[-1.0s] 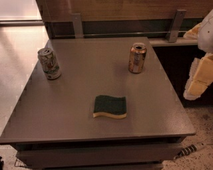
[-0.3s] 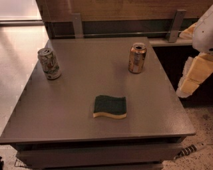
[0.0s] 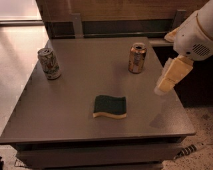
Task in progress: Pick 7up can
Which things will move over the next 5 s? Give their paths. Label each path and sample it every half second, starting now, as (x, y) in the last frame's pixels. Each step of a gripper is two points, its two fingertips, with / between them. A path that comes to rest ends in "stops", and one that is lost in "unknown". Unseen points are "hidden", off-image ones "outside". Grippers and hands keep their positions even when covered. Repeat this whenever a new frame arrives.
robot gripper: (158, 92)/(166, 38) (125, 88)/(139, 40) (105, 81)/(123, 36) (93, 75)/(113, 33) (84, 71)/(105, 34) (72, 70)/(94, 36) (61, 70)/(83, 38) (50, 71)/(73, 40) (40, 75)/(64, 44) (40, 68)/(54, 51) (39, 66)/(49, 54)

